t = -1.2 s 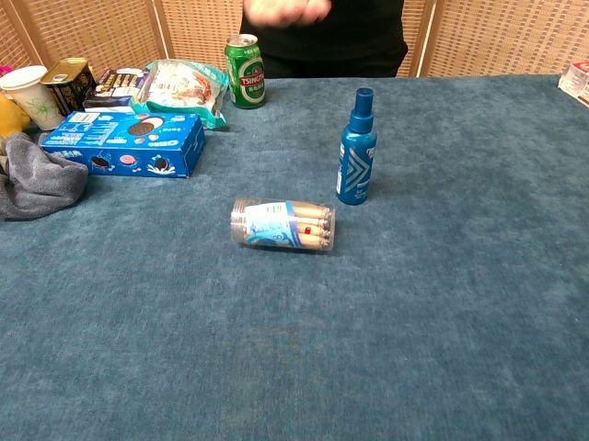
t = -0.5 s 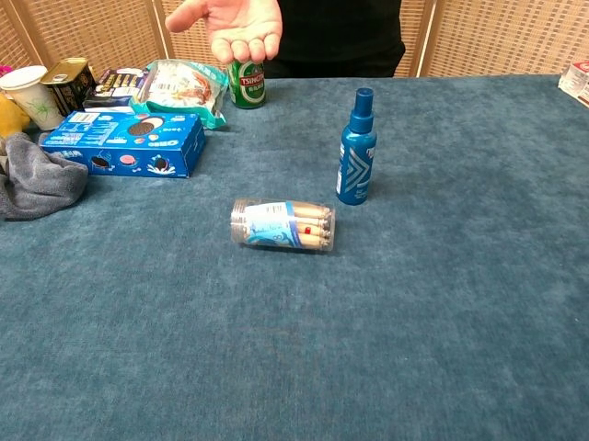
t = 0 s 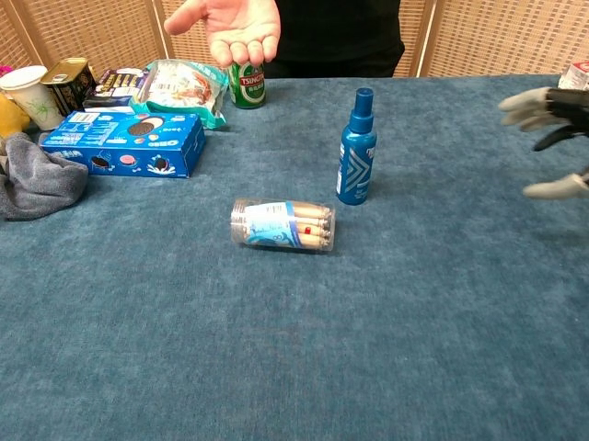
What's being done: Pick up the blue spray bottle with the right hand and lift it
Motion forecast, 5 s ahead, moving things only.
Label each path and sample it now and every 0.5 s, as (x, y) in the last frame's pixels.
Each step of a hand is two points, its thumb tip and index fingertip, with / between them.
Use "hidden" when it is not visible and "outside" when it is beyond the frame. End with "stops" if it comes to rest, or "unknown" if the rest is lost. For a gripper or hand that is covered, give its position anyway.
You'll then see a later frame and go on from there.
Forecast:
blue spray bottle: (357, 150) (357, 150) (357, 150) (357, 150) (360, 150) (380, 148) (428, 95) hidden (337, 0) (312, 0) (283, 4)
human hand on the left: (167, 28)/(225, 65) (168, 32)/(228, 68) (169, 36)/(230, 73) (168, 34)/(230, 71) (168, 33)/(229, 70) (170, 33)/(230, 69) (175, 33)/(237, 70) (185, 36)/(249, 73) (203, 37)/(267, 72) (226, 38)/(281, 65) (252, 44)/(281, 64)
right robot hand: (525, 191)/(500, 106) (441, 177)/(421, 104) (376, 169)/(367, 109) (355, 170)/(348, 114) (335, 159)/(335, 120) (344, 145)/(358, 126) (387, 89)/(408, 75) outside outside outside outside

